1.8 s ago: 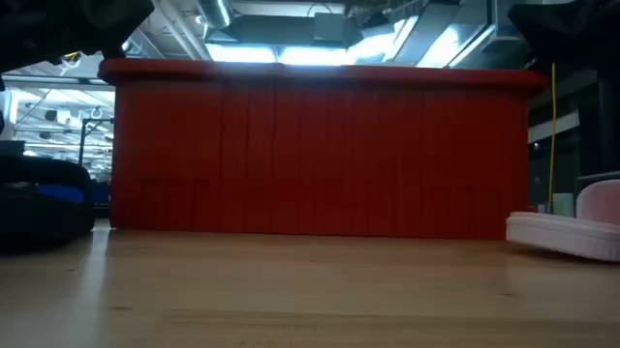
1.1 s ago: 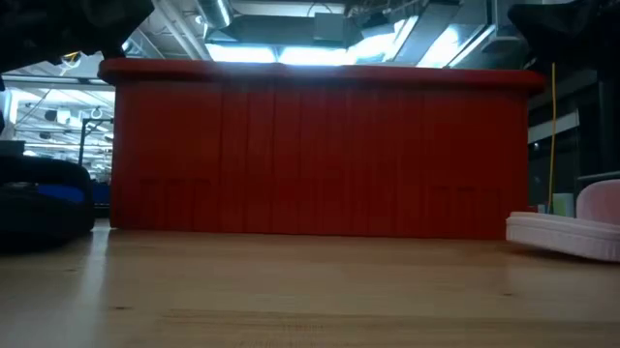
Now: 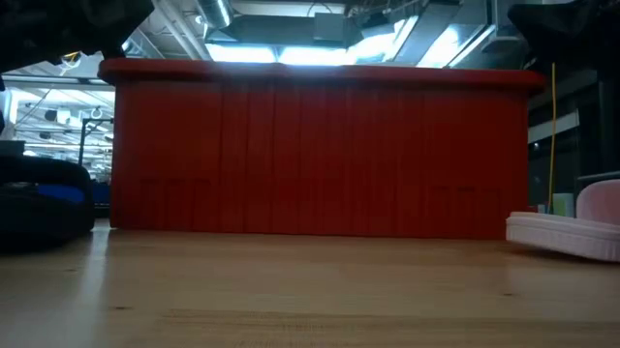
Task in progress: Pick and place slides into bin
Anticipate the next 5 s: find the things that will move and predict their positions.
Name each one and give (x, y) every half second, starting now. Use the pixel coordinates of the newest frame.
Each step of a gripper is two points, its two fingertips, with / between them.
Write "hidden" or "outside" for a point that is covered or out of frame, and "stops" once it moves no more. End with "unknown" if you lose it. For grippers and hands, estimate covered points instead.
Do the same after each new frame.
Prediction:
left gripper: (122, 58)/(108, 60) (122, 58)/(108, 60) (122, 58)/(108, 60) (122, 58)/(108, 60) (123, 50)/(112, 52) (124, 43)/(114, 46) outside outside outside outside (135, 6)/(127, 8)
right gripper: (529, 70)/(542, 73) (529, 70)/(542, 73) (529, 70)/(542, 73) (529, 70)/(542, 73) (528, 60)/(540, 65) (523, 38)/(533, 43) (520, 10)/(529, 12) (549, 6)/(556, 7) outside outside outside

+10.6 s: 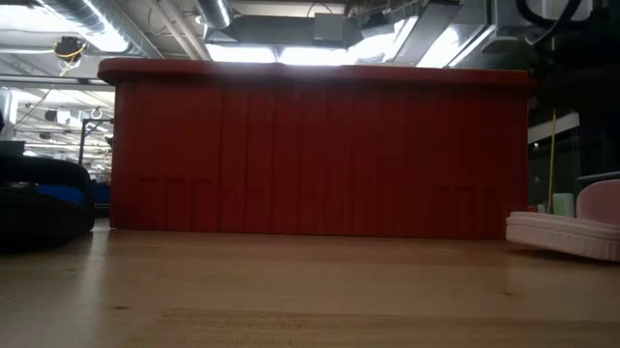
pink slide sandal: (579, 224) (579, 224) (579, 224) (578, 222) (574, 219) (570, 216) (561, 155) (551, 111) (547, 73) (498, 41) (452, 24)
pink slide sandal: hidden hidden hidden hidden hidden (615, 211) (612, 234) (610, 243) stops
right gripper: outside outside outside (618, 189)/(618, 182) (618, 181)/(618, 174) (618, 174)/(618, 166) (602, 136)/(614, 127) (585, 92)/(604, 84) outside outside outside

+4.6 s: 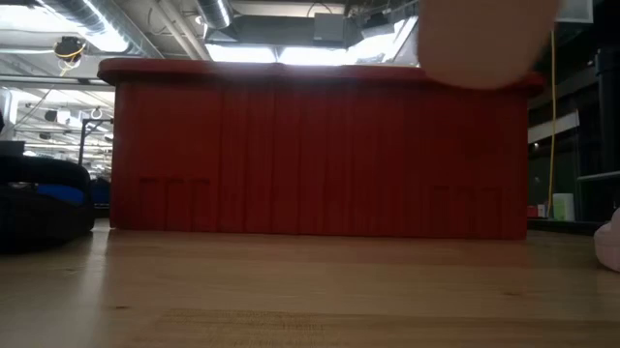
pink slide sandal: (486, 35) (444, 22) (401, 8) (387, 7) (397, 20) (405, 34) (415, 63) hidden hidden hidden hidden
right gripper: outside outside outside outside outside (395, 24)/(405, 24) (398, 60)/(408, 60) (394, 97)/(404, 97) (391, 126)/(401, 126) (389, 146)/(399, 146) (389, 149)/(399, 149)

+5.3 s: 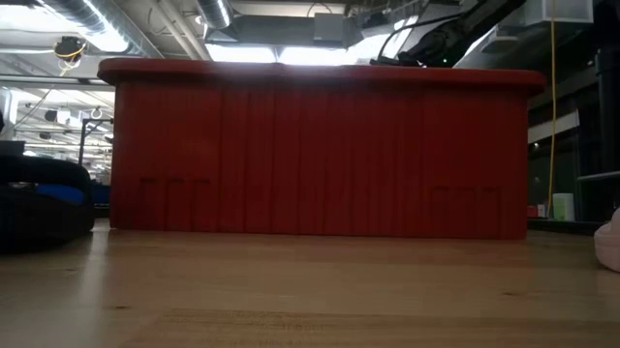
right gripper: (389, 151)/(399, 151) (387, 154)/(403, 154) (383, 155)/(407, 155) (379, 155)/(410, 155) (376, 155)/(413, 155) (373, 133)/(408, 133) (371, 103)/(401, 102) (373, 63)/(388, 54) outside outside outside

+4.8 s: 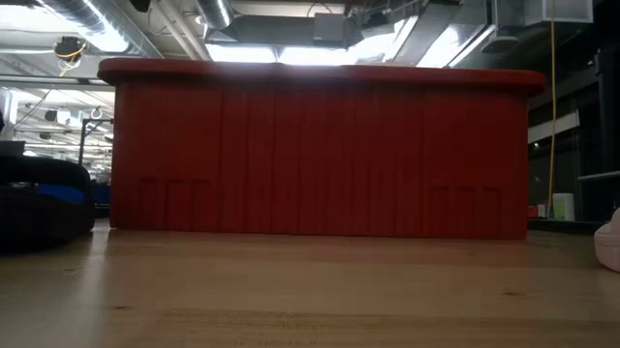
pink slide sandal: (610, 243) (610, 243) (610, 243) (610, 243) (610, 243) (610, 243) (610, 243) (610, 243) (616, 245) hidden (584, 108)

